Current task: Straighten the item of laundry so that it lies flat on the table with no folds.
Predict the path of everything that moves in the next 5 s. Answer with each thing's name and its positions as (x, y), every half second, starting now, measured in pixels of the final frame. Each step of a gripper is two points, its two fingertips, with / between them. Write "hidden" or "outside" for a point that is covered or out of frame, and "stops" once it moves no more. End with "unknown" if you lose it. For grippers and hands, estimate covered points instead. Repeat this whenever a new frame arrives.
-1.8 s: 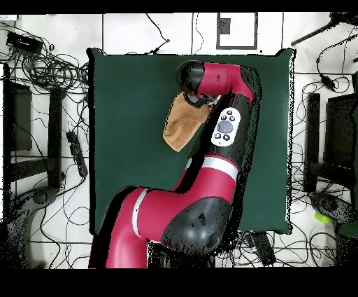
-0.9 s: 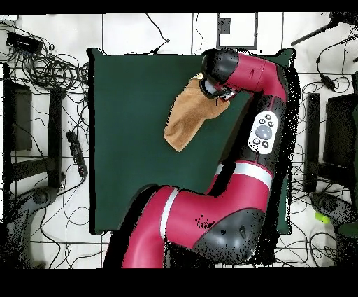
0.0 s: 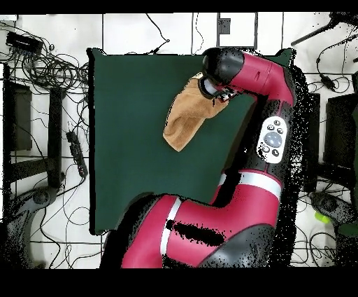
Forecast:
tan towel: (194, 110) (211, 118) (222, 99) (227, 114) (223, 122) (217, 125) (213, 129) (210, 133) (202, 132) (215, 129) (238, 113)
gripper: (223, 94)/(223, 94) (234, 94)/(234, 94) (243, 85)/(243, 85) (243, 94)/(243, 94) (243, 99)/(243, 99) (234, 112)/(234, 112) (232, 115)/(232, 115) (226, 118)/(226, 118) (211, 120)/(211, 120) (234, 114)/(234, 114) (257, 94)/(257, 94)

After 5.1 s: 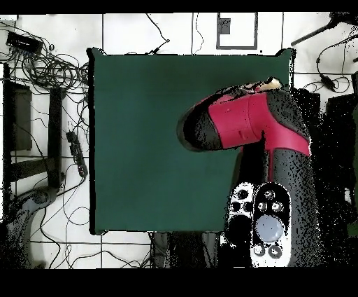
tan towel: (243, 109) (240, 86) (230, 74) (225, 68) (215, 67) (199, 73) (197, 101) (202, 115) (206, 123) (209, 125) (214, 119)
gripper: (256, 87)/(256, 87) (239, 61)/(239, 61) (226, 47)/(226, 47) (220, 46)/(220, 46) (208, 44)/(208, 44) (197, 66)/(197, 66) (211, 99)/(211, 99) (225, 126)/(225, 126) (225, 134)/(225, 134) (235, 138)/(235, 138) (245, 120)/(245, 120)

